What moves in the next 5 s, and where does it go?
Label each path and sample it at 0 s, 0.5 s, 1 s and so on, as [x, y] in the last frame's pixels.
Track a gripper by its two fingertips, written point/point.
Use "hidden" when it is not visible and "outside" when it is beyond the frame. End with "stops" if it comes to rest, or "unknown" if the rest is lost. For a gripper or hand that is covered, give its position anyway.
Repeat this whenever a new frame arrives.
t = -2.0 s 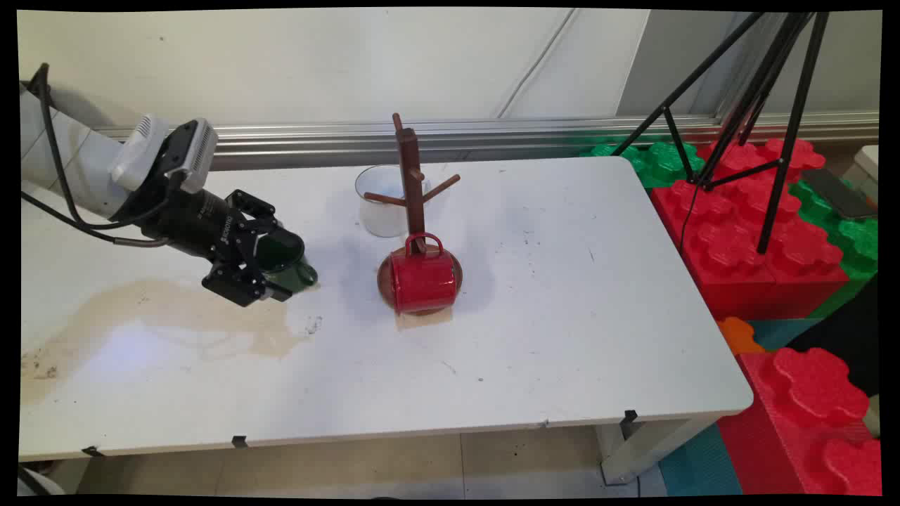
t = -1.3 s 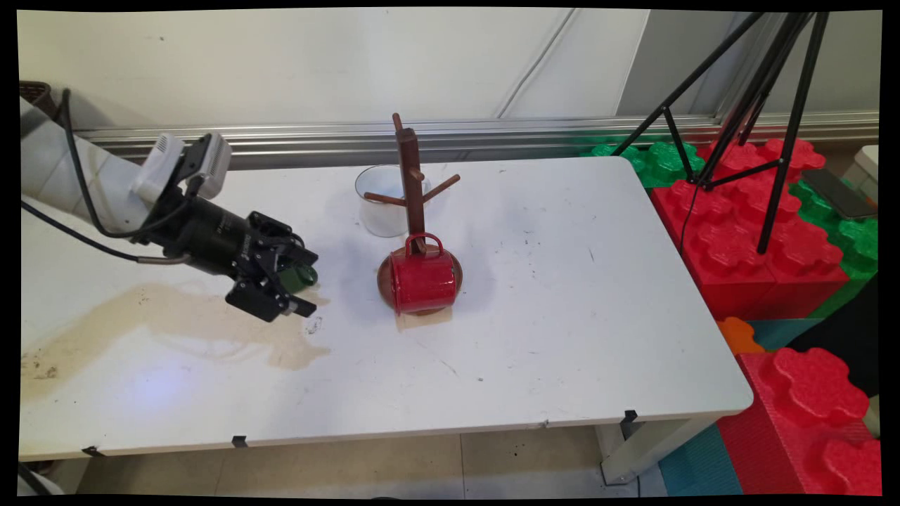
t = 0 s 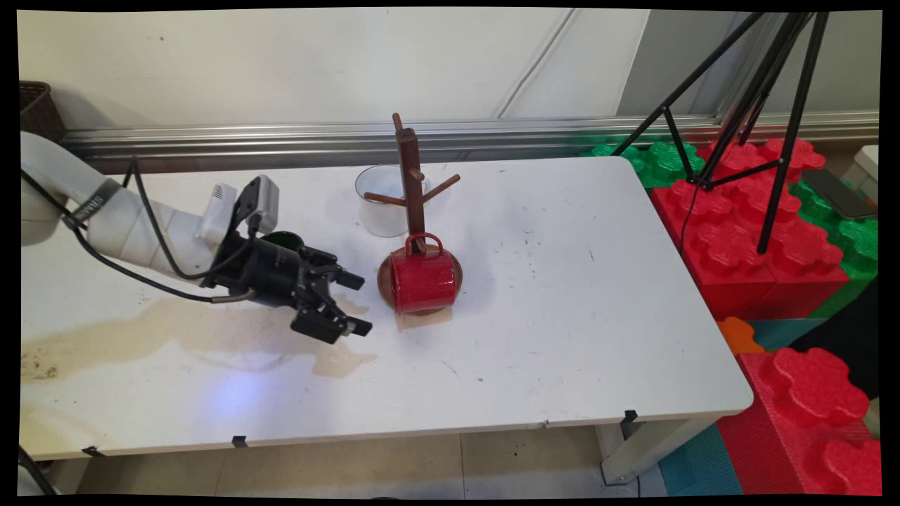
black robot gripper: [363, 284]/[370, 330] [373, 285]/[385, 331] [384, 285]/[397, 331] [391, 285]/[406, 330] [395, 284]/[411, 328] [399, 283]/[415, 326] [402, 282]/[419, 325] [408, 290]/[420, 317] [415, 298]/[422, 309] stops

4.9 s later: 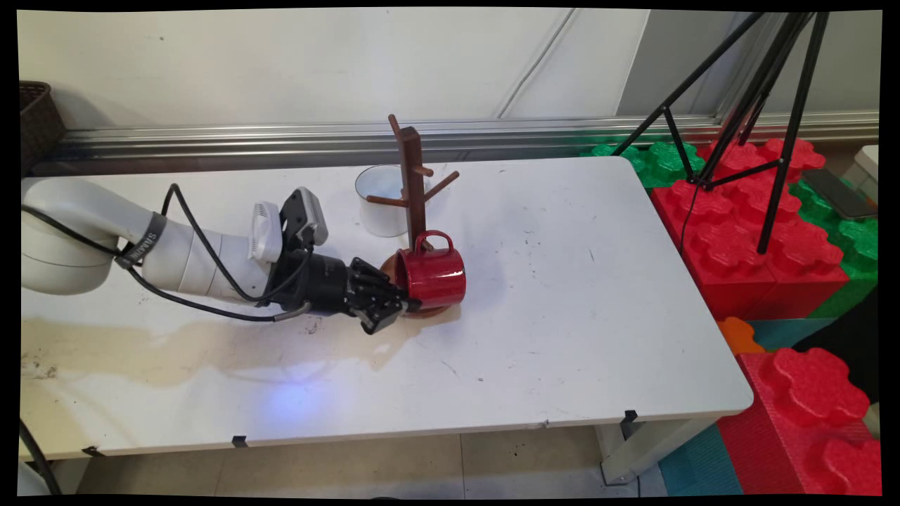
red mug: [433, 275] [438, 276] [439, 284] [432, 312] [414, 313] [393, 310] [369, 304] [344, 296] [323, 294] [312, 295] [305, 293]
black robot gripper: [416, 299]/[420, 305] [417, 301]/[422, 307] [414, 304]/[418, 310] [405, 309]/[408, 315] [386, 310]/[388, 317] [366, 308]/[367, 314] [341, 303]/[342, 308] [317, 295]/[317, 301] [296, 295]/[296, 300] [288, 297]/[288, 303] [284, 297]/[284, 303]

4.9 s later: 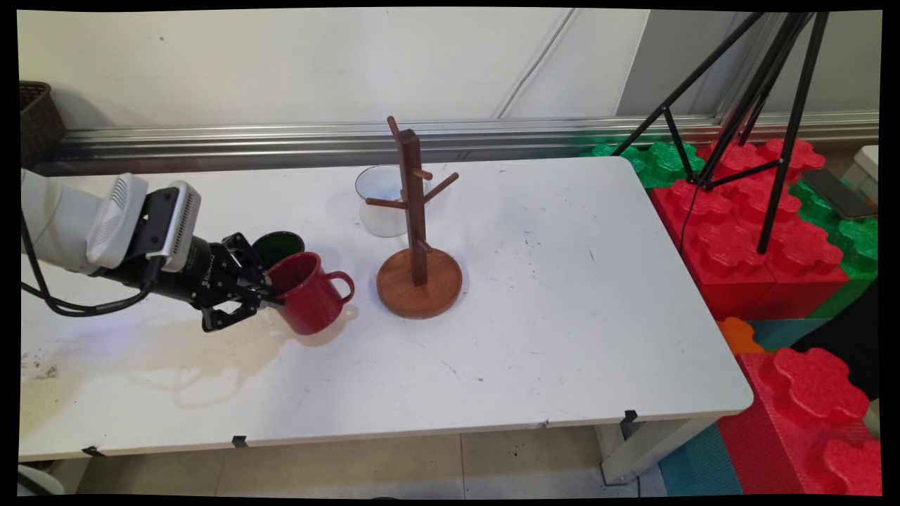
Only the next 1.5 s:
black robot gripper: [284, 297]/[284, 302] [281, 301]/[281, 306] [280, 297]/[278, 316] [278, 294]/[274, 325]

